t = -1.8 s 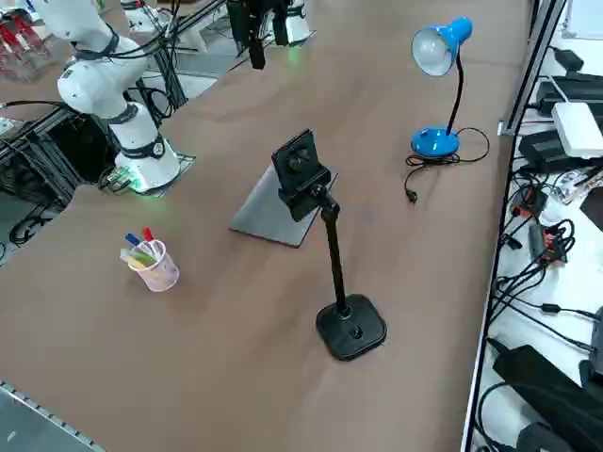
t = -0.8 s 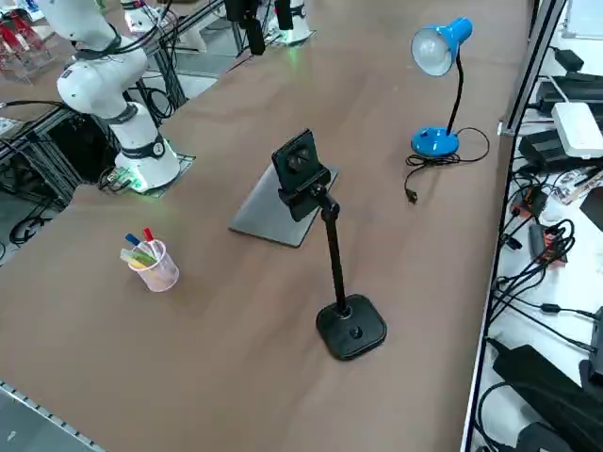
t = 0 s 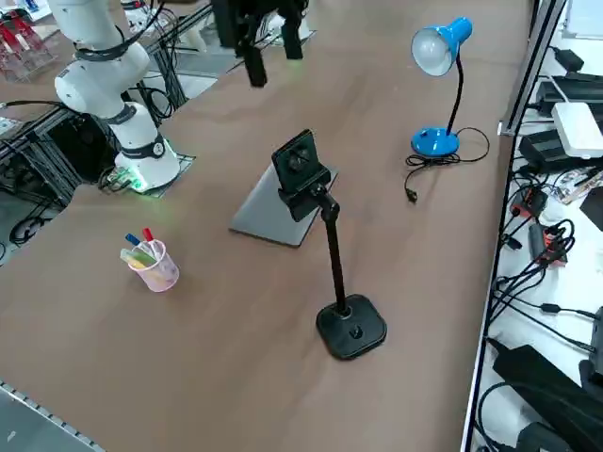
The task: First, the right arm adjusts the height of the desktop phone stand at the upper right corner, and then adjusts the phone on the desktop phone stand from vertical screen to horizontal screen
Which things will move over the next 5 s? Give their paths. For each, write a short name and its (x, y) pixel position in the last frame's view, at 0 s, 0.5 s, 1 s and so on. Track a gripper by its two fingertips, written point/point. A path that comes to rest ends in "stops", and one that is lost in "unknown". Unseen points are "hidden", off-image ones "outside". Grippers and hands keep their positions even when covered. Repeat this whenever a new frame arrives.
gripper: (259, 85)/(296, 60) (268, 129)/(306, 101) (294, 169)/(333, 139) (305, 192)/(339, 169) (311, 204)/(342, 185) (311, 207)/(339, 191) (311, 213)/(336, 200) (311, 216)/(332, 204) (314, 214)/(335, 201) (317, 215)/(336, 204) (320, 217)/(335, 208)

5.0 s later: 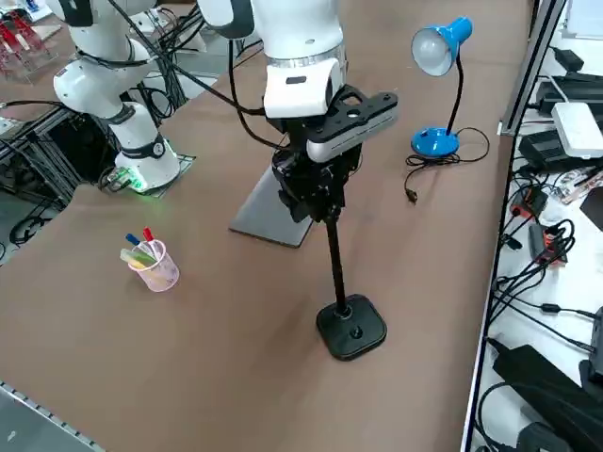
black smartphone: (301, 177) (301, 179) (301, 183) (302, 189) (304, 198) (305, 207) (307, 215) (309, 223) stops
black desktop phone stand: (336, 272) (336, 273) (336, 274) (337, 277) (337, 281) (338, 284) (338, 287) (338, 291) stops
gripper: (320, 217)/(335, 208) (321, 218)/(334, 210) (320, 218)/(334, 210) (321, 228)/(334, 220) (322, 237)/(336, 229) (322, 243)/(335, 236) (322, 250)/(334, 243) (321, 258)/(334, 251) (321, 262)/(333, 255) (321, 263)/(334, 255) (309, 272)/(338, 255)

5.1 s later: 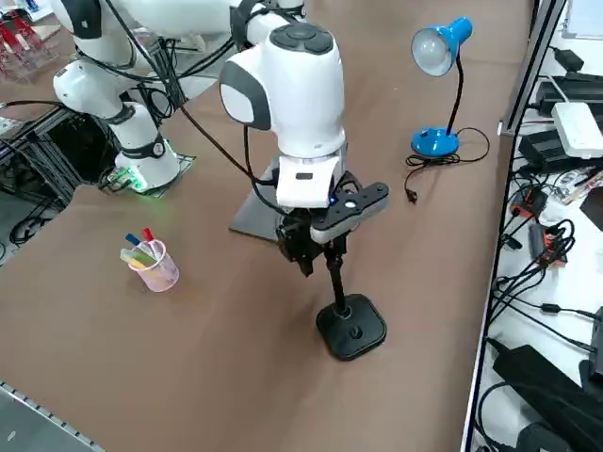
gripper: (307, 272)/(339, 253) (299, 232)/(336, 206) (319, 181)/(346, 160) (339, 173)/(350, 153) (342, 201)/(337, 181) (353, 211)/(333, 198) (356, 229)/(329, 217) (351, 240)/(325, 228) (344, 248)/(319, 237) (336, 253)/(315, 242) (327, 254)/(309, 243)

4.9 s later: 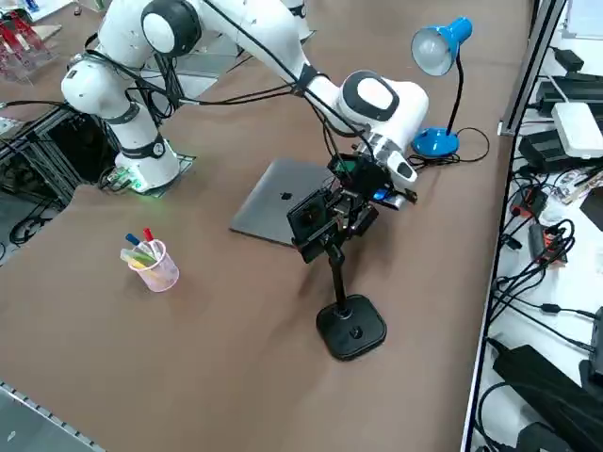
gripper: (329, 254)/(311, 243) (324, 255)/(307, 244) (320, 257)/(305, 248) (319, 256)/(309, 250) (323, 252)/(315, 248) (328, 249)/(321, 246) (331, 248)/(326, 245) (334, 246)/(328, 243) (336, 242)/(330, 238) (336, 239)/(330, 235) (337, 236)/(332, 232)

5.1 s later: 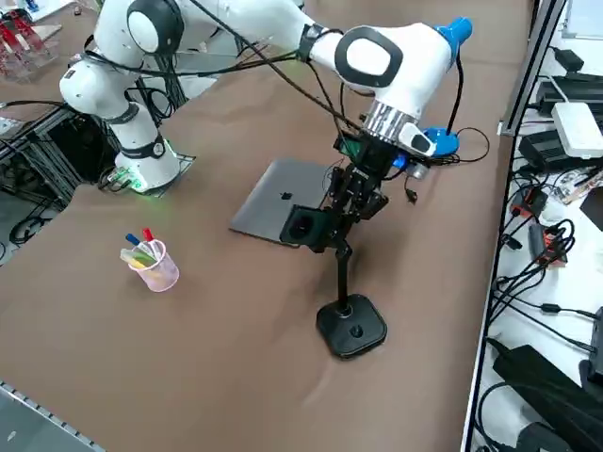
gripper: (337, 236)/(332, 231) (338, 233)/(334, 229) (340, 232)/(335, 227) (342, 225)/(338, 220) (341, 224)/(337, 218) (342, 221)/(338, 215) (348, 219)/(343, 213) (352, 219)/(347, 213) (364, 217)/(348, 195) (368, 206)/(347, 177) (369, 157)/(359, 130)

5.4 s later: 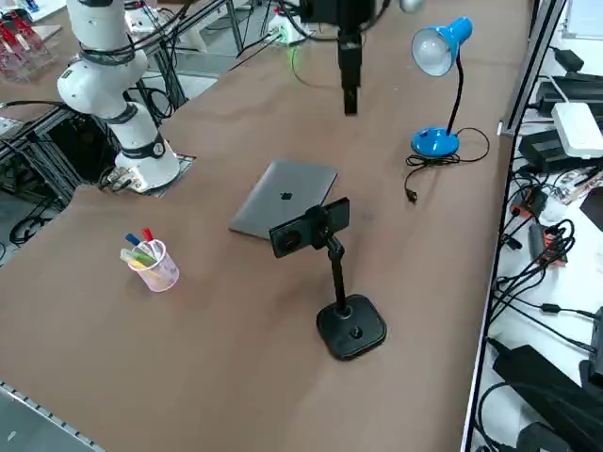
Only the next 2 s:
gripper: (349, 112)/(349, 85) (314, 83)/(323, 57) (272, 73)/(286, 49) (255, 73)/(272, 51) (257, 70)/(277, 49)

